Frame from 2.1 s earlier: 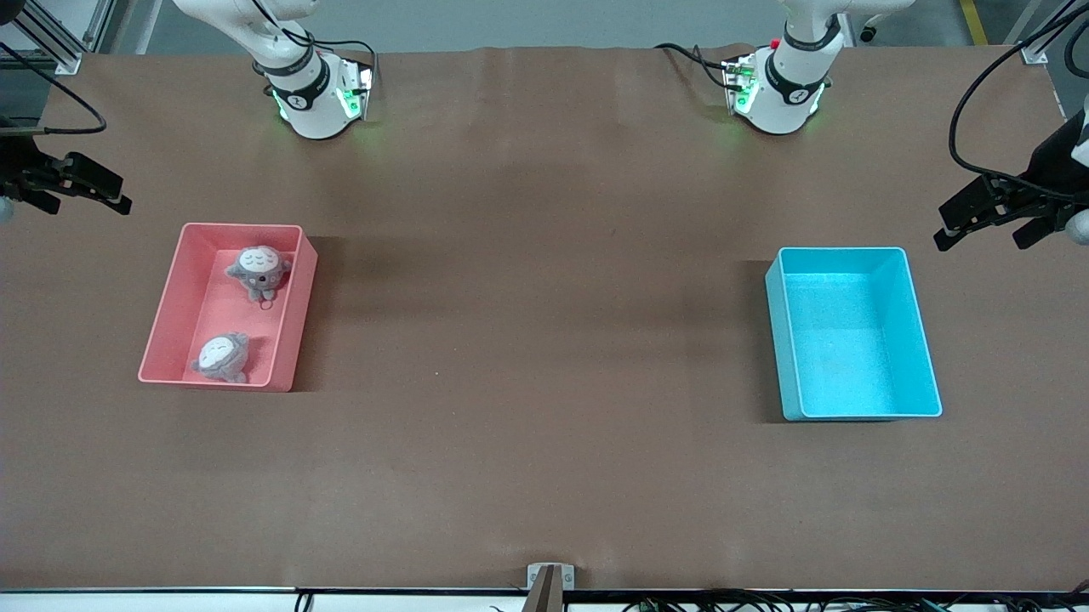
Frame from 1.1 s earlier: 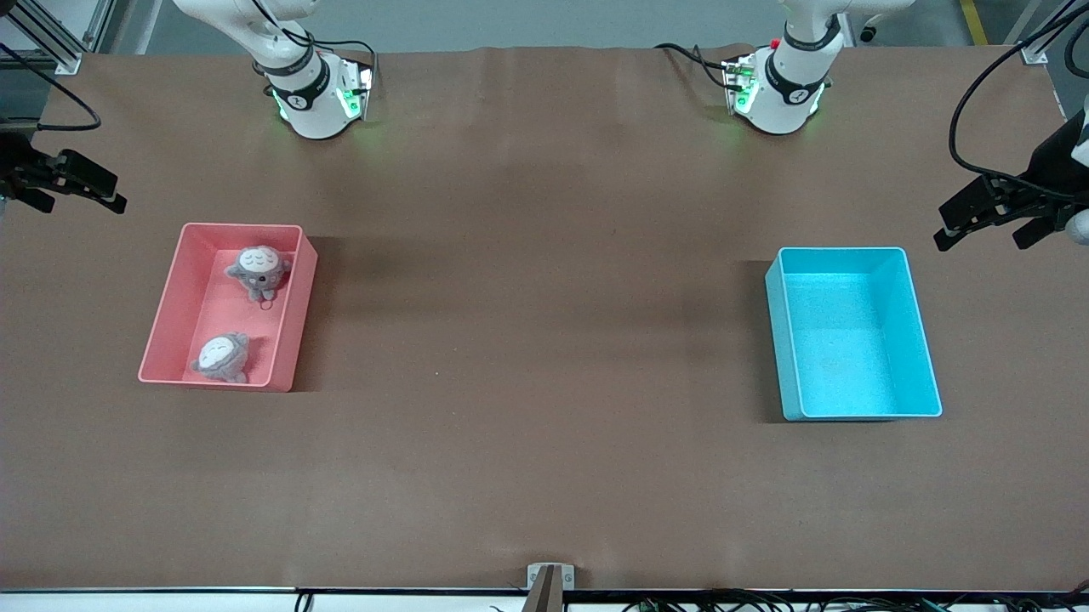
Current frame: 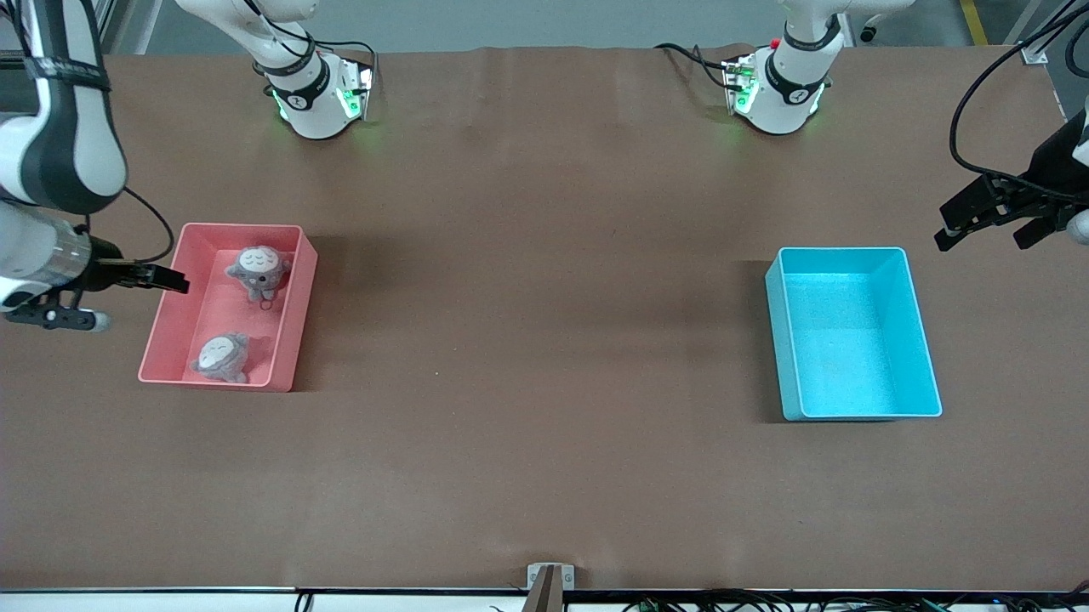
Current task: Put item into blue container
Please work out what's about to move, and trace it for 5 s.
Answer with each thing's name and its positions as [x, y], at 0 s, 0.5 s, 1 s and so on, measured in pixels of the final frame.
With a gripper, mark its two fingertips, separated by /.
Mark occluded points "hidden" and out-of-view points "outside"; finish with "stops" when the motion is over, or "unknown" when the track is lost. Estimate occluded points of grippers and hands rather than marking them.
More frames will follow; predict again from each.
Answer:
dark grey plush toy: [259, 272] [259, 272] [259, 272] [259, 272] [259, 272] [231, 268] [242, 265] [369, 287] [478, 314] [522, 315] [523, 319]
robot's left gripper: [941, 246]/[1014, 243] [941, 246]/[1014, 243] [941, 246]/[1014, 243] [941, 246]/[1014, 243] [941, 246]/[1014, 243] [941, 246]/[1014, 243] [945, 246]/[1018, 243] [937, 248]/[1008, 244] [900, 255]/[966, 253] [838, 263]/[900, 265] [799, 278]/[858, 279]
robot's right gripper: [132, 282]/[183, 287] [191, 274]/[234, 280] [218, 269]/[259, 275] [229, 266]/[268, 271] [244, 264]/[273, 269] [230, 262]/[244, 264] [220, 257]/[237, 262] [364, 273]/[379, 283] [483, 303]/[494, 316] [528, 303]/[536, 313] [523, 307]/[533, 320]

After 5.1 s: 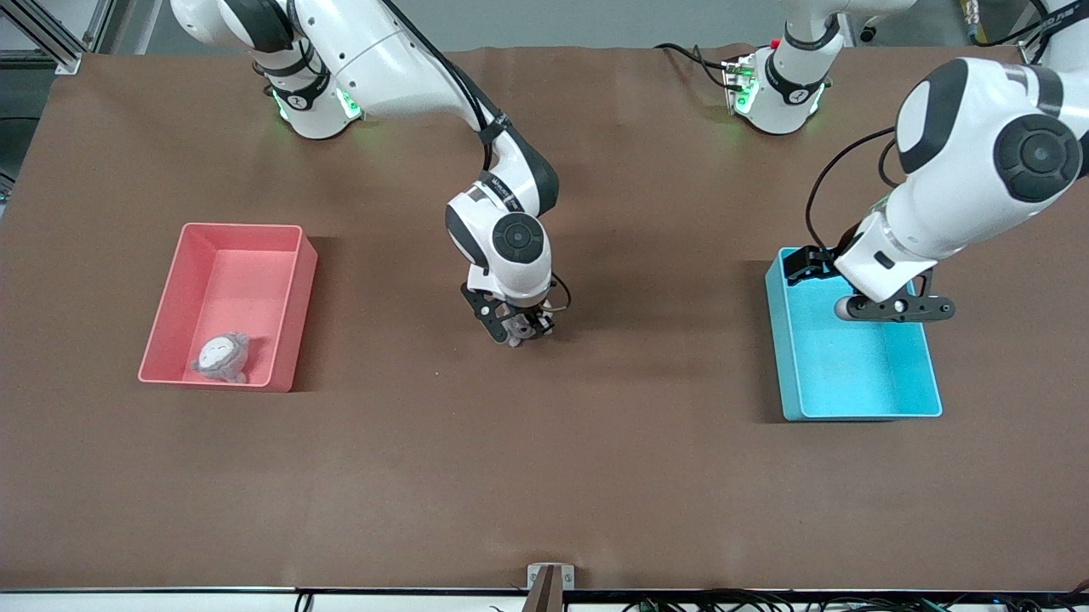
dark grey plush toy: [522, 320] [519, 323] [519, 323] [519, 323] [519, 323] [519, 323] [519, 325] [519, 325] [520, 320] [528, 321] [544, 329]
light grey plush toy: [221, 357] [221, 357] [221, 357] [221, 357] [221, 357] [221, 357] [212, 357] [208, 357] [199, 357] [216, 352] [263, 342]
robot's left gripper: [791, 281]/[849, 282] [769, 290]/[825, 291] [721, 297]/[775, 295] [602, 292]/[653, 286] [522, 302]/[569, 294] [496, 313]/[539, 306] [500, 328]/[542, 321] [501, 327]/[543, 319] [499, 319]/[540, 311] [506, 318]/[528, 314] [510, 324]/[523, 321]
robot's right gripper: [521, 306]/[533, 323] [479, 318]/[514, 346] [384, 333]/[429, 352] [225, 334]/[274, 344] [184, 349]/[230, 352] [190, 346]/[235, 347] [189, 351]/[233, 351] [202, 354]/[226, 354] [209, 350]/[210, 350] [206, 339]/[206, 339] [243, 322]/[243, 322]

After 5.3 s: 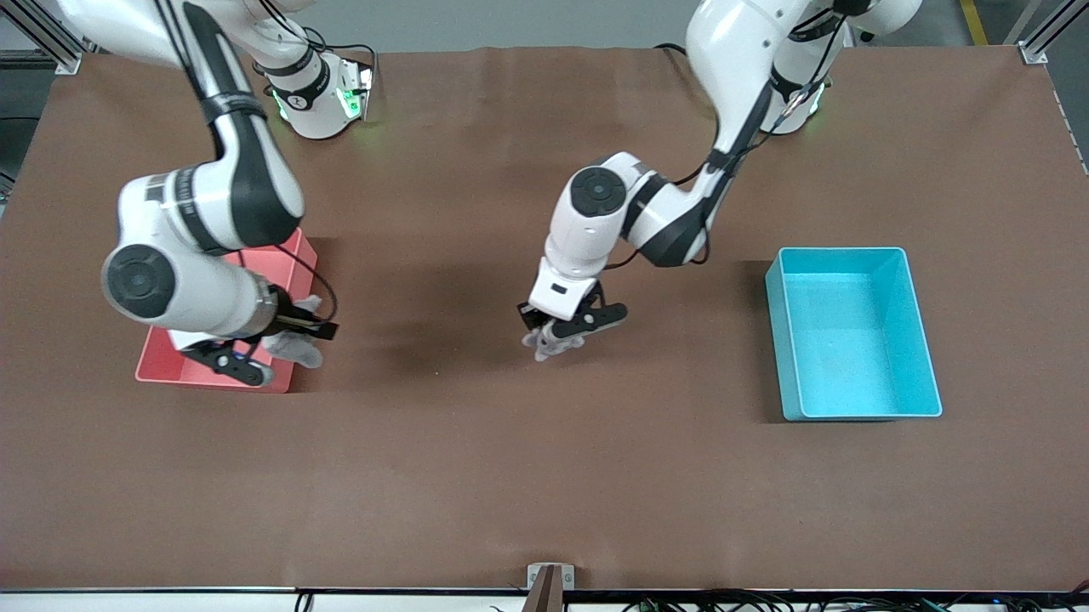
dark grey plush toy: [555, 333] [662, 326] [770, 318] [849, 313] stops
light grey plush toy: [293, 335] [372, 340] [451, 346] [511, 351] [521, 352] [531, 353] [540, 354] stops
robot's left gripper: [540, 330]/[552, 327] [654, 308]/[667, 305] [807, 300]/[820, 298] [845, 308]/[858, 307] [840, 313]/[853, 312] [833, 314]/[867, 312] [840, 314]/[888, 312] [810, 297]/[863, 298] [690, 295]/[743, 285] [572, 320]/[613, 292] [529, 341]/[565, 315]
robot's right gripper: [307, 319]/[307, 319] [415, 322]/[415, 322] [490, 340]/[491, 341] [528, 339]/[529, 341] [540, 328]/[553, 345] [531, 322]/[558, 355] [478, 331]/[515, 363] [303, 351]/[356, 368] [161, 345]/[219, 350] [81, 322]/[142, 324] [56, 324]/[119, 326]

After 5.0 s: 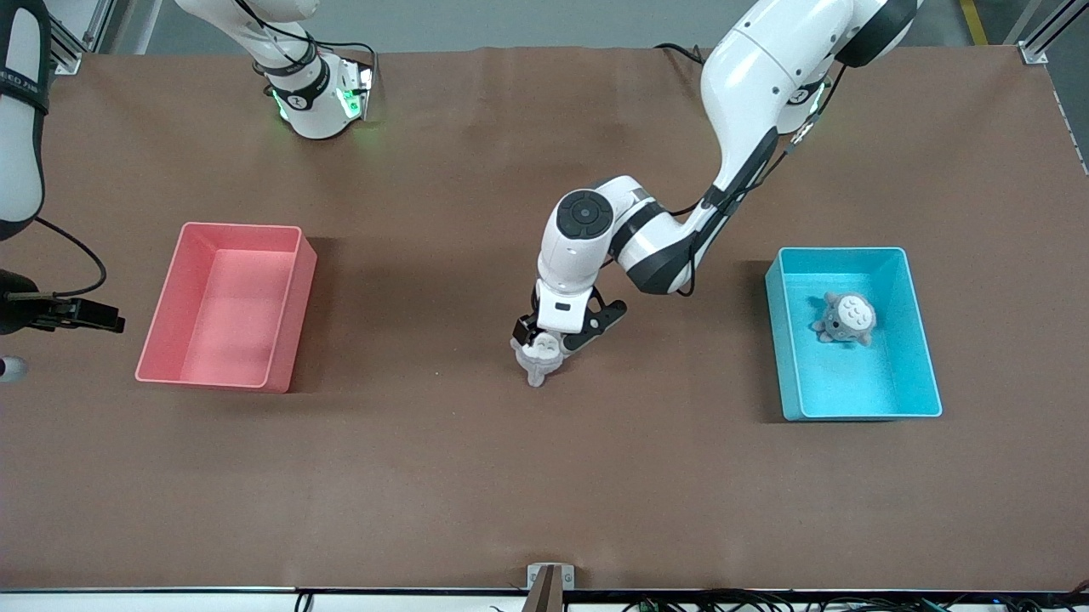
light grey plush toy: [541, 354] [541, 355] [541, 355] [541, 354] [540, 354] [543, 356] [581, 364] [686, 344] [801, 336] [847, 352] [862, 376]
robot's left gripper: [529, 342]/[565, 316] [524, 355]/[559, 331] [530, 365]/[564, 340] [524, 362]/[557, 339] [531, 360]/[546, 349] [531, 363]/[541, 356] [566, 378]/[577, 369] [677, 347]/[690, 340] [801, 341]/[816, 338] [846, 359]/[859, 359] [854, 382]/[866, 383]
robot's right gripper: [56, 325]/[119, 326] [83, 315]/[144, 314] [85, 282]/[147, 282] [67, 249]/[131, 250] [53, 238]/[120, 239] [41, 223]/[110, 224] [43, 224]/[112, 224] [47, 226]/[116, 225] [48, 224]/[116, 223] [50, 217]/[119, 216] [54, 211]/[122, 209]

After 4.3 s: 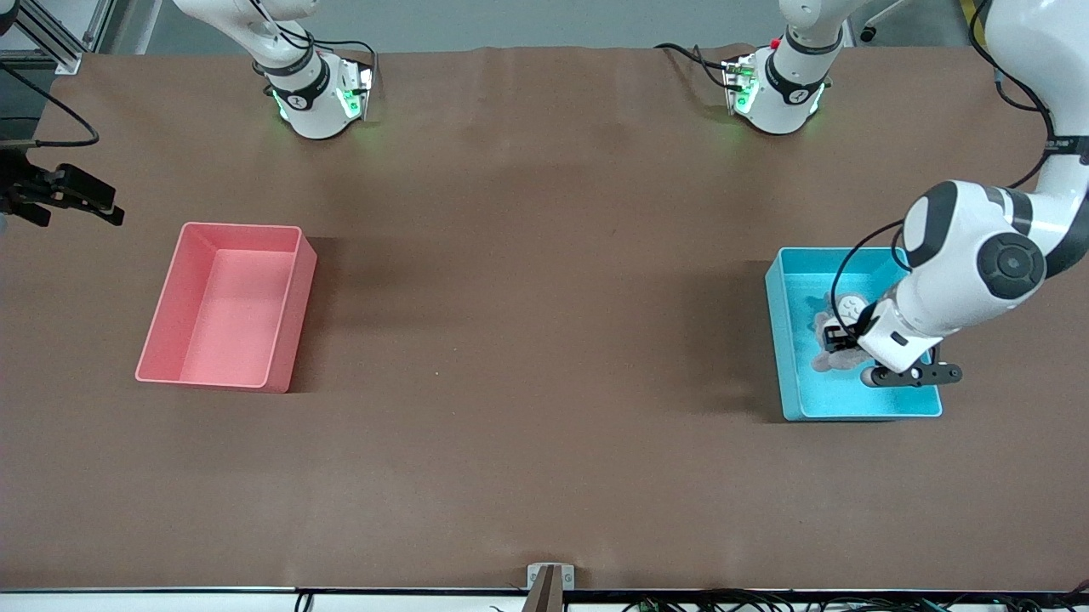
light grey plush toy: [842, 343] [857, 368] [863, 383] [864, 386] stops
robot's left gripper: [834, 350]/[849, 350] [854, 375]/[866, 375] [852, 390]/[864, 390] [850, 392]/[881, 393] [875, 373]/[930, 373] [917, 336]/[974, 334] [956, 276]/[1021, 271] [970, 246]/[1041, 240] [974, 238]/[1047, 232] stops

